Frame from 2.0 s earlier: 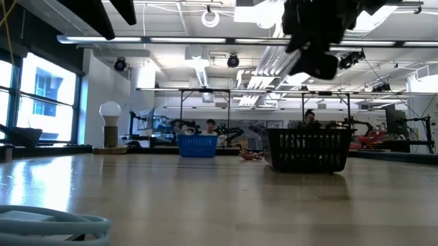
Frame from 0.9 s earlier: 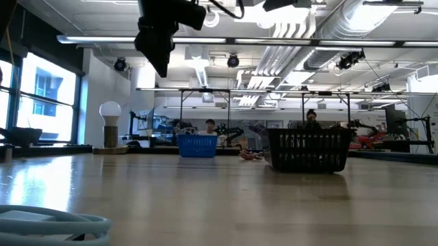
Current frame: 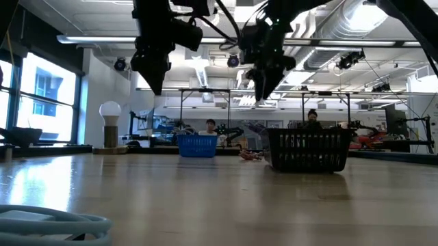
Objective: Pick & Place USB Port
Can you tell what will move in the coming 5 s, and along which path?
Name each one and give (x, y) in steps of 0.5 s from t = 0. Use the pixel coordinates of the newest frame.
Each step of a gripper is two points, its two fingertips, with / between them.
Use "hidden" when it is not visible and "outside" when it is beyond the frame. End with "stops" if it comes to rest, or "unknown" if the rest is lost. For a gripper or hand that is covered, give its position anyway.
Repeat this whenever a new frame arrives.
red bundled cable: (252, 156) (252, 156) (252, 156) (252, 156) (252, 156) (252, 156) (251, 156) (250, 155) (250, 148) (252, 114) (259, 63)
robot's left gripper: (161, 79)/(158, 93) (160, 83)/(157, 97) (155, 83)/(151, 97) (154, 83)/(151, 97) (155, 83)/(152, 97) (156, 83)/(152, 97) (156, 83)/(152, 97) (155, 84)/(151, 98) (153, 85)/(150, 99) (151, 85)/(149, 98) (158, 79)/(160, 94)
robot's right gripper: (264, 97)/(258, 98) (252, 118)/(245, 114) (250, 118)/(243, 116) (257, 137)/(250, 135) (252, 141)/(244, 138) (254, 151)/(246, 149) (249, 151)/(246, 150) (247, 150)/(247, 150) (250, 149)/(250, 149) (244, 109)/(244, 109) (251, 58)/(251, 58)

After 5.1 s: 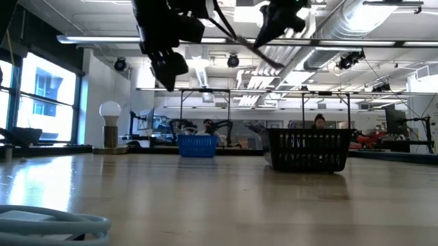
red bundled cable: (260, 53) (288, 10) (304, 7) hidden hidden hidden hidden hidden (282, 6) (199, 9) (92, 4)
robot's left gripper: (163, 75)/(169, 90) (179, 59)/(189, 73) (227, 9)/(234, 3) outside outside outside outside outside outside outside outside
robot's right gripper: (255, 48)/(255, 48) outside outside outside outside outside outside outside outside outside (280, 11)/(280, 11)

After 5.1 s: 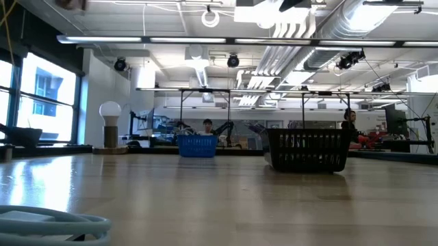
red bundled cable: (71, 3) (56, 10) (40, 16) hidden hidden hidden hidden hidden hidden hidden hidden
robot's left gripper: outside outside outside (121, 3)/(121, 2) (45, 6)/(45, 5) outside outside outside outside outside outside
robot's right gripper: (280, 12)/(280, 12) (272, 4)/(271, 7) (256, 23)/(256, 25) (241, 25)/(240, 27) (241, 25)/(240, 27) (241, 22)/(239, 25) (241, 20)/(239, 23) (237, 14)/(235, 18) (240, 17)/(238, 21) stops

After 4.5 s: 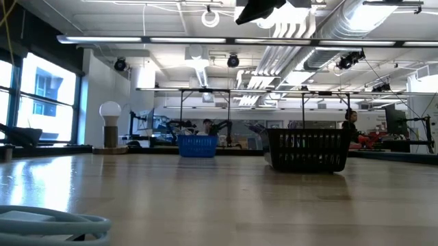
light grey USB cable: (49, 228) (49, 228) (49, 228) (49, 228) (49, 228) (49, 228) (49, 228) (47, 227) (49, 228) (69, 91) (146, 45)
robot's left gripper: outside outside outside outside outside outside outside outside outside outside (174, 23)/(174, 23)
robot's right gripper: (241, 18)/(238, 22) (241, 18)/(238, 22) (245, 17)/(242, 22) (253, 13)/(248, 19) outside outside outside outside outside outside outside

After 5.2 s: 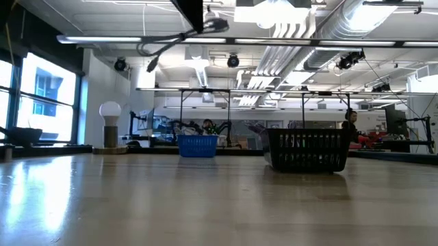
light grey USB cable: (182, 39) (185, 74) (194, 90) (201, 116) (201, 130) (197, 138) stops
robot's left gripper: (197, 31)/(197, 31) (192, 67)/(192, 67) (202, 83)/(202, 83) (205, 111)/(205, 111) (207, 125)/(207, 125) (198, 142)/(198, 142) (200, 136)/(202, 136) (206, 113)/(208, 112) (189, 61)/(190, 60) outside outside

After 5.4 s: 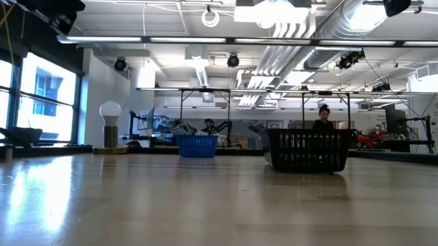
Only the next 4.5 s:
robot's left gripper: (85, 5)/(85, 5) (84, 33)/(84, 33) (81, 63)/(81, 63) (77, 64)/(77, 64) (74, 71)/(74, 71) (90, 82)/(78, 74) (88, 92)/(78, 86) (94, 92)/(93, 92) (98, 84)/(98, 84) (98, 81)/(98, 81)
robot's right gripper: outside (370, 10)/(370, 10) (362, 28)/(362, 28) (354, 55)/(354, 55) (348, 62)/(348, 62) (348, 62)/(348, 63) (348, 65)/(348, 66) (348, 66)/(348, 66) (348, 70)/(348, 70) (340, 61)/(340, 61)

